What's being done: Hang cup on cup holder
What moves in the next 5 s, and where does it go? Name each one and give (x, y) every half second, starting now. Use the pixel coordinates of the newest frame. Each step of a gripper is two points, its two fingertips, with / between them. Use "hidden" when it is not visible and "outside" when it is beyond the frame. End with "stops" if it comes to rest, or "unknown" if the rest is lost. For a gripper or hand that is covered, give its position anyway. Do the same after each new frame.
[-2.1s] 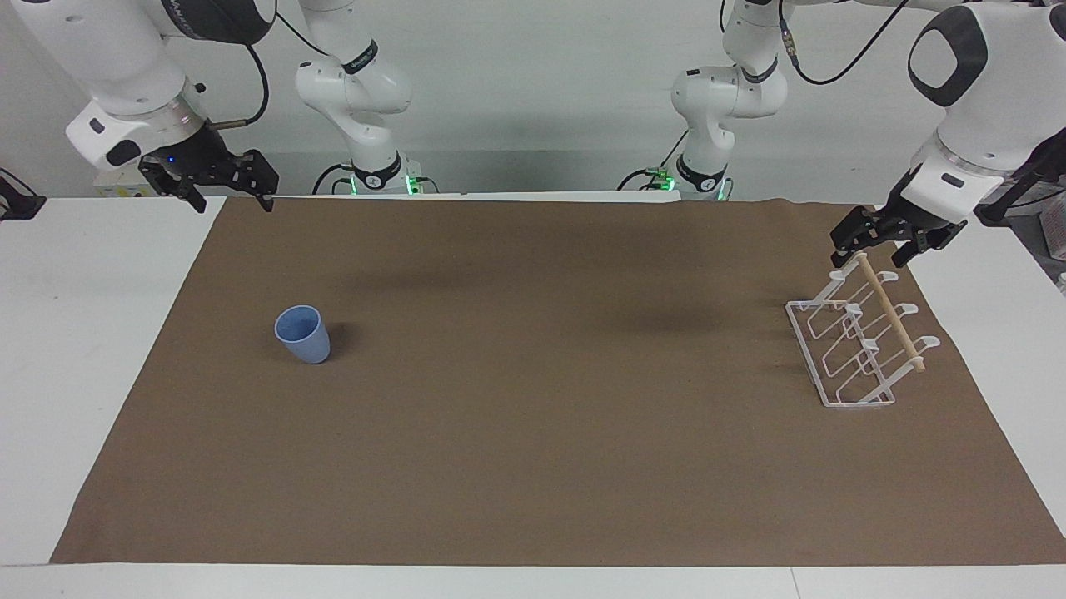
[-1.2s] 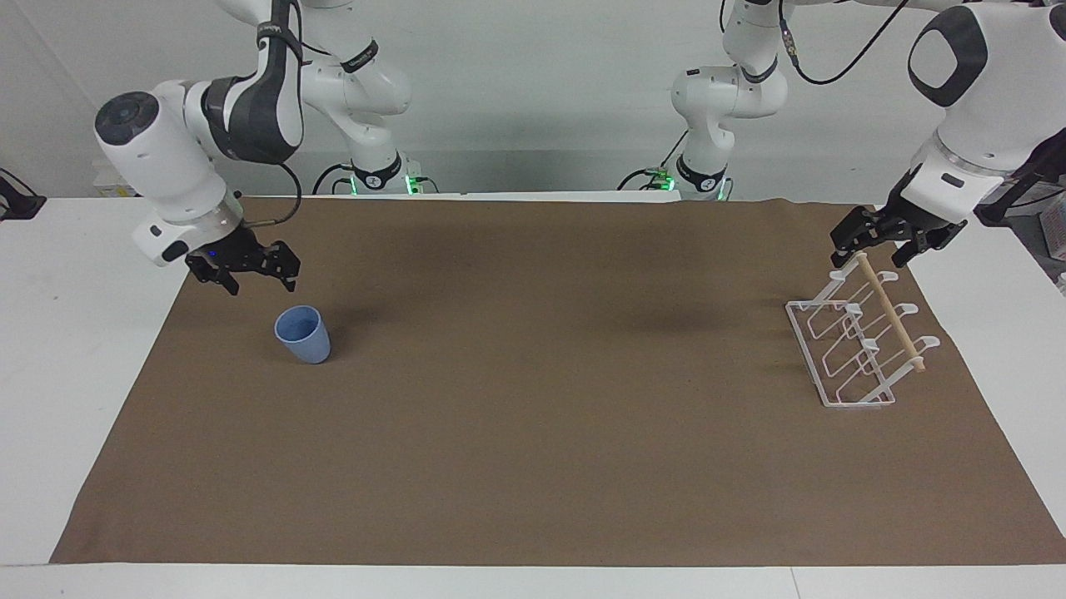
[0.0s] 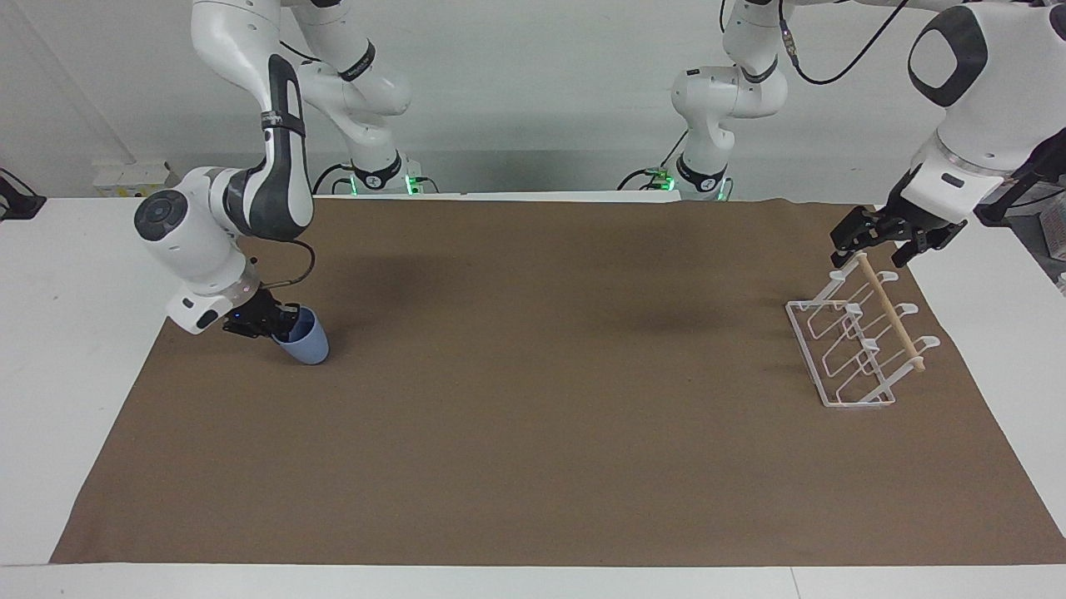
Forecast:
blue plastic cup: (301, 334) (340, 291) (446, 250) (530, 239) (552, 250) (559, 254) (567, 253) stops
robot's left gripper: (840, 261)/(896, 260) (840, 261)/(896, 260) (840, 261)/(897, 260) (839, 259)/(895, 258) (838, 249)/(893, 246) (741, 258)/(774, 236) (662, 277)/(661, 239) (602, 281)/(598, 239) (574, 281)/(567, 241) (562, 288)/(555, 255) (563, 288)/(556, 255)
robot's right gripper: (283, 341)/(285, 341) (318, 302)/(320, 301) (427, 258)/(428, 257) (530, 244)/(531, 243) (532, 254)/(533, 254) (553, 257)/(555, 257) stops

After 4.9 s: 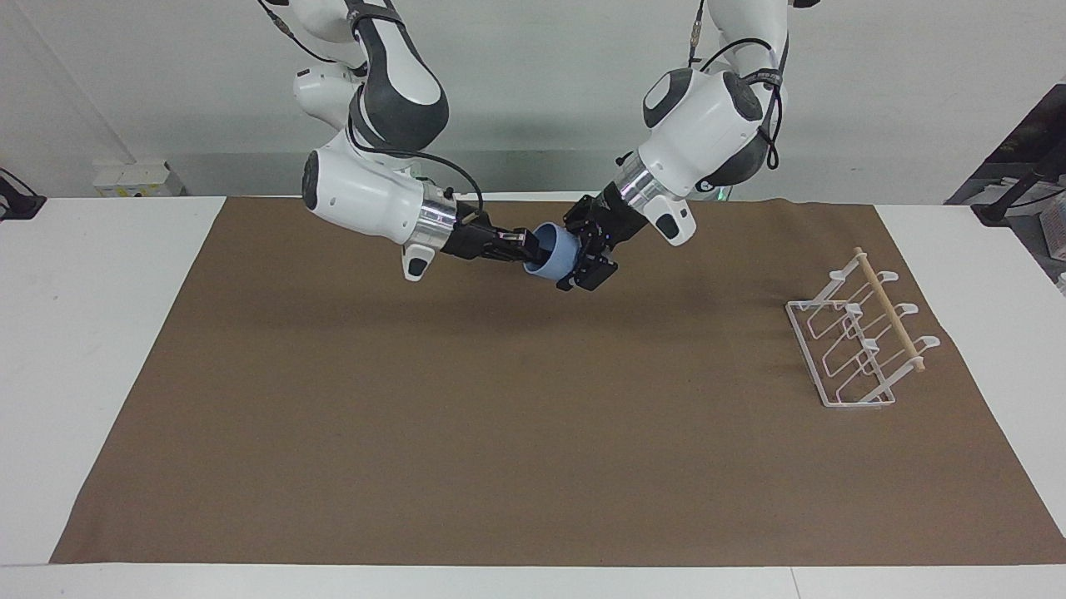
blue plastic cup: (563, 250) (588, 263) (731, 296) (883, 315) (919, 328) (899, 327) (896, 328) (897, 334) (894, 338) (864, 352) (845, 360)
robot's left gripper: (562, 288)/(555, 255) (580, 294)/(573, 262) (738, 327)/(729, 295) (938, 338)/(926, 301) (928, 357)/(927, 318) (911, 350)/(912, 311) (912, 355)/(914, 317) (910, 364)/(912, 326) (905, 366)/(907, 328) (902, 370)/(904, 323) (925, 360)/(924, 310)
robot's right gripper: (548, 260)/(551, 259) (493, 261)/(523, 253) (332, 261)/(378, 262) (233, 207)/(291, 215) (224, 207)/(284, 211) (229, 204)/(289, 207) (221, 204)/(280, 208) stops

